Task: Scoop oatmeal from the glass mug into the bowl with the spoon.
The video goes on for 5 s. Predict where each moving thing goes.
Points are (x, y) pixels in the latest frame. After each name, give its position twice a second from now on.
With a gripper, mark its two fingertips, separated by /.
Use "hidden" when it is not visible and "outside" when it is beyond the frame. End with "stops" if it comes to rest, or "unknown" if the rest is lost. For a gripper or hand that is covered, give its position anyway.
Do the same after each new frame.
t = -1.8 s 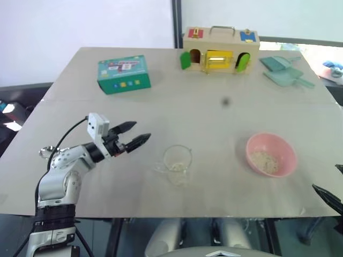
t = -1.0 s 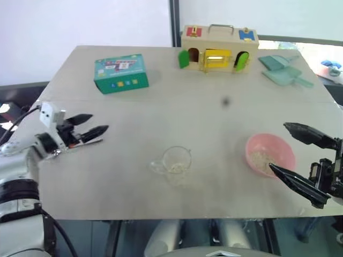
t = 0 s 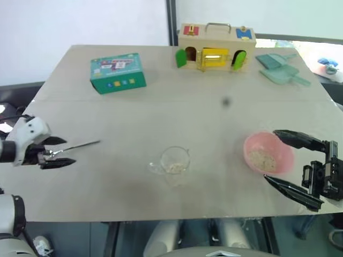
metal spoon: (64, 150) (64, 150) (66, 148) (73, 158) (118, 121) (182, 84) (199, 73) (202, 71) (203, 72) (204, 73) (214, 77)
left gripper: (68, 141)/(76, 161) (63, 134)/(73, 154) (76, 141)/(83, 161) (86, 150)/(89, 155) (126, 113)/(127, 115) (187, 76)/(188, 79) (204, 66)/(205, 68) (205, 64)/(206, 67) (205, 64)/(208, 69) (206, 64)/(210, 71) (143, 96)/(152, 112)
right gripper: (273, 132)/(263, 175) (262, 138)/(257, 186) (259, 138)/(251, 185) (263, 135)/(251, 180) (269, 111)/(250, 145) (262, 59)/(236, 74) (239, 50)/(214, 55) (223, 49)/(200, 53) (216, 51)/(201, 54) (212, 54)/(206, 55) (223, 58)/(219, 60)

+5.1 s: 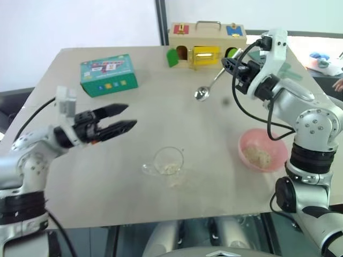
glass mug: (168, 168) (169, 167) (158, 172) (146, 177) (155, 153) (189, 142) (190, 142) (177, 142) (167, 142) (168, 142) (171, 141)
left gripper: (129, 105)/(137, 122) (124, 157)/(136, 178) (133, 161)/(142, 172) (138, 160)/(145, 168) (139, 139)/(147, 145) (146, 133)/(153, 137) (137, 52)/(147, 51) (144, 97)/(150, 97) (148, 135)/(152, 137) (150, 144)/(153, 146) (158, 141)/(160, 143)
right gripper: (225, 58)/(221, 60) (225, 62)/(222, 64) (227, 63)/(224, 65) (228, 65)/(224, 67) stops

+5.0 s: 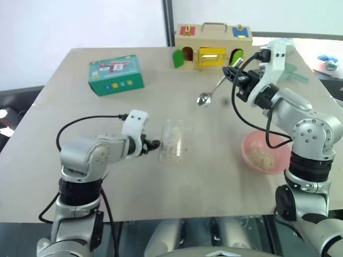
metal spoon: (218, 84) (218, 85) (218, 85) (226, 82) (243, 86) (247, 88) (247, 89) (247, 89) (245, 90) (245, 92) (240, 61)
glass mug: (171, 141) (171, 140) (172, 139) (182, 107) (181, 127) (188, 143) (185, 146) (177, 144) (181, 147) (182, 147) (183, 127)
left gripper: (158, 141)/(160, 143) (157, 139)/(159, 141) (156, 136)/(158, 138) (160, 97)/(163, 99) (160, 110)/(163, 112) (169, 128)/(171, 132) (160, 128)/(171, 139) (152, 132)/(165, 145) (160, 130)/(170, 142) (170, 120)/(177, 132) (171, 105)/(175, 111)
right gripper: (226, 66)/(222, 69) (226, 67)/(223, 69) (227, 67)/(223, 70) (235, 64)/(232, 66) (252, 69)/(249, 70) (256, 71)/(253, 72) (257, 72)/(253, 74) (256, 72)/(252, 74) (255, 73)/(251, 75) (254, 76)/(250, 77) (252, 38)/(247, 40)

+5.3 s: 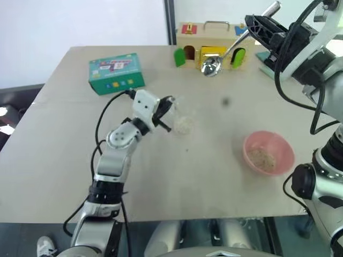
metal spoon: (237, 42) (223, 75) (224, 96) (246, 95) (270, 97) (293, 102) (308, 102) (320, 106) (319, 124) (314, 110) (286, 93)
glass mug: (183, 115) (198, 105) (214, 101) (226, 103) (242, 108) (256, 114) (259, 112) (260, 105) (257, 100) (245, 101) (241, 103)
left gripper: (172, 96)/(174, 99) (185, 86)/(188, 89) (201, 81)/(203, 83) (215, 83)/(217, 86) (231, 88)/(233, 90) (244, 93)/(246, 95) (248, 90)/(250, 93) (250, 82)/(252, 85) (249, 78)/(251, 81) (239, 80)/(240, 83) (233, 82)/(235, 85)
right gripper: (250, 16)/(245, 18) (228, 55)/(223, 57) (228, 80)/(224, 83) (260, 77)/(255, 79) (295, 78)/(291, 80) (329, 85)/(326, 88) (342, 88)/(339, 92) outside outside (317, 117)/(313, 120) (283, 77)/(278, 79)

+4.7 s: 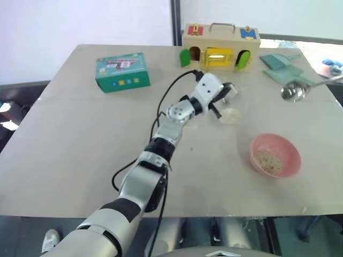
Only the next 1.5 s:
metal spoon: (318, 84) (264, 99) (174, 83) (156, 97)
glass mug: (236, 103) (244, 103) (173, 90) (153, 100)
left gripper: (230, 83)/(232, 86) (235, 81)/(237, 85) (159, 79)/(161, 81) (136, 92)/(139, 93)
right gripper: outside (283, 77)/(278, 79) (254, 112)/(234, 134) (247, 127)/(228, 148)

